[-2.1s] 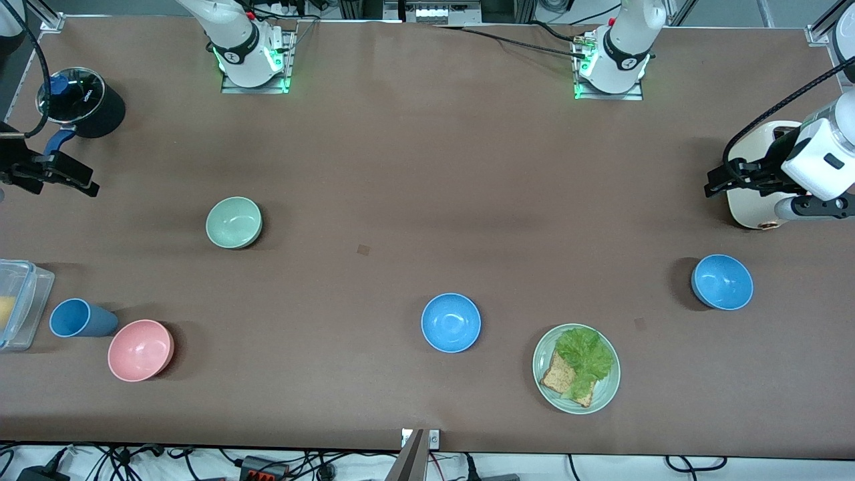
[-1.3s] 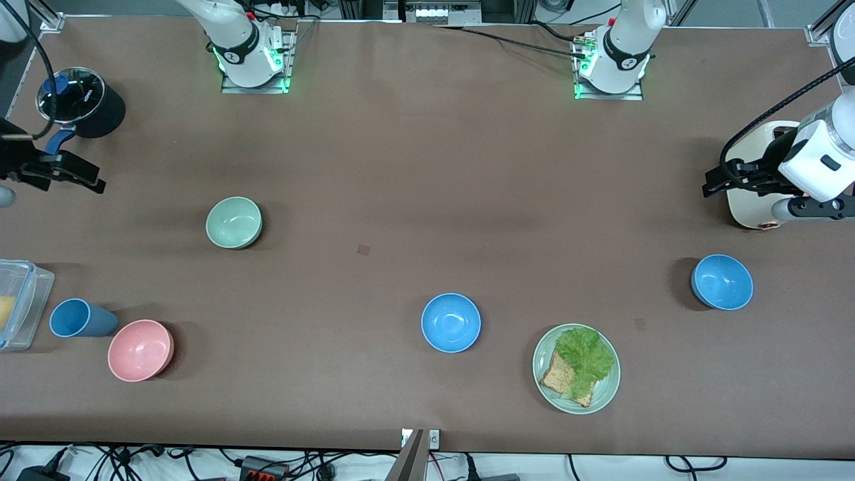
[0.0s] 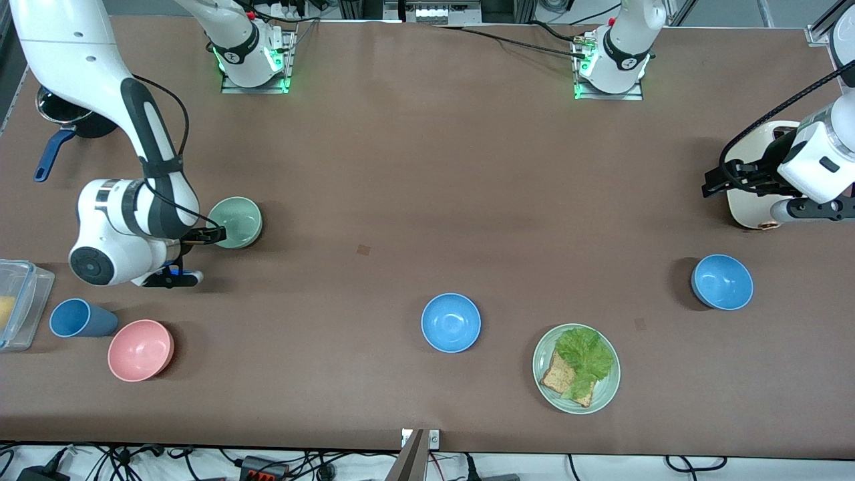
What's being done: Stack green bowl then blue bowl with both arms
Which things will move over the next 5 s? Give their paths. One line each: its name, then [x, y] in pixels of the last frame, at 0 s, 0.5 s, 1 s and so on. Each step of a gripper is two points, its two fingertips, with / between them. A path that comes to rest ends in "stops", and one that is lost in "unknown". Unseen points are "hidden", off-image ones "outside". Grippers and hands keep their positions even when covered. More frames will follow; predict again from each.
green bowl: [234, 222] [234, 222] [278, 218] [330, 213] [385, 205] [432, 194] stops
blue bowl: [723, 282] [723, 282] [723, 282] [723, 282] [723, 282] [723, 282] [722, 282] [720, 282] [710, 272] [694, 253] [648, 233]
robot's left gripper: [705, 192]/[755, 192] [700, 193]/[749, 193] [712, 238]/[755, 232] [733, 270]/[773, 266] [739, 279]/[779, 281] [732, 282]/[769, 286] [738, 286]/[755, 287] [746, 286]/[747, 286] [733, 279]/[735, 280] [725, 263]/[726, 264] [675, 240]/[677, 241]
robot's right gripper: [186, 230]/[221, 230] [202, 222]/[222, 222] [215, 224]/[217, 224] [264, 224]/[266, 224] [371, 201]/[374, 201] [409, 191]/[411, 191] [408, 196]/[419, 196] [332, 215]/[371, 221] [167, 252]/[209, 256] [86, 243]/[134, 249] [25, 231]/[77, 236]

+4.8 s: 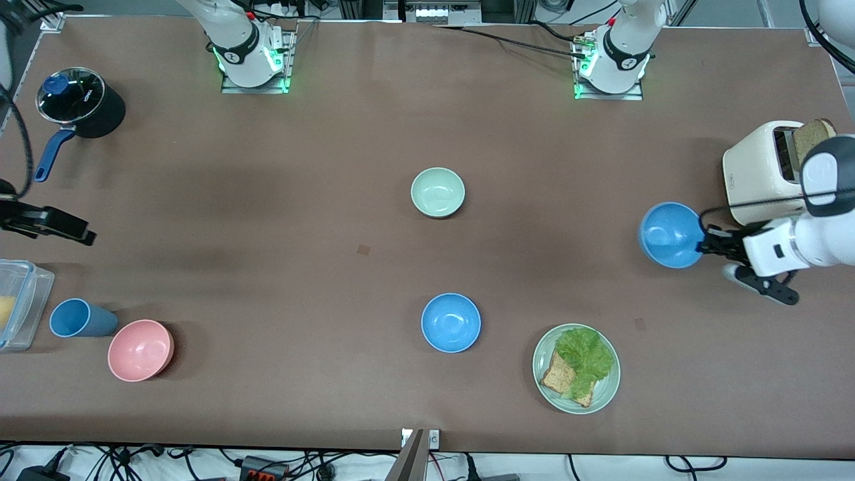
blue bowl: [672, 235] [600, 228] [529, 220] [458, 212] [451, 203] [443, 193] stops
robot's left gripper: [698, 248]/[699, 249] [630, 232]/[632, 232] [507, 209]/[509, 209] [483, 204]/[484, 203] [472, 188]/[474, 188] [461, 176]/[462, 176] [463, 180]/[465, 180] [462, 184]/[468, 183] [473, 197]/[488, 193] [505, 210]/[525, 205] [546, 215]/[586, 215]
robot's right gripper: [38, 233]/[89, 239] [17, 220]/[71, 224] [41, 194]/[92, 198] [45, 187]/[95, 190] [45, 184]/[96, 187] [42, 181]/[93, 184] [48, 179]/[99, 181] stops

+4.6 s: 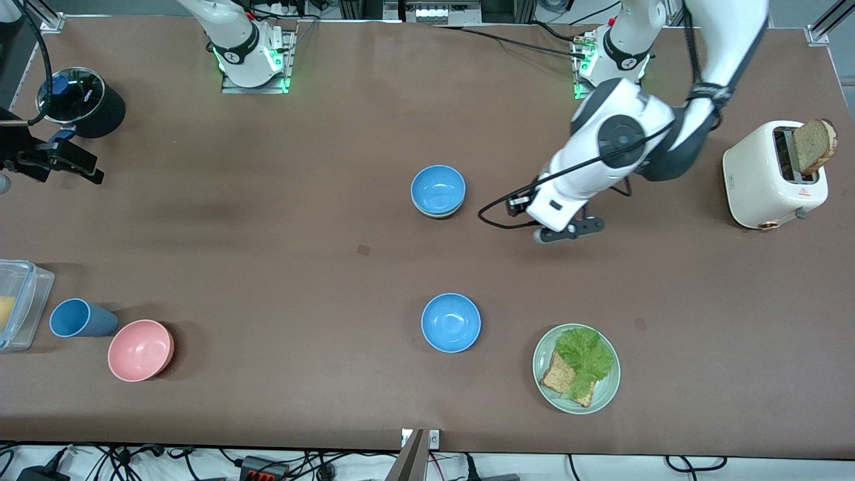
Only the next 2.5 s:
robot's left gripper: [514, 212]/[535, 208] [559, 214]/[600, 216] [605, 212]/[648, 215] [681, 187]/[728, 184] [659, 180]/[710, 178] [661, 179]/[711, 177]

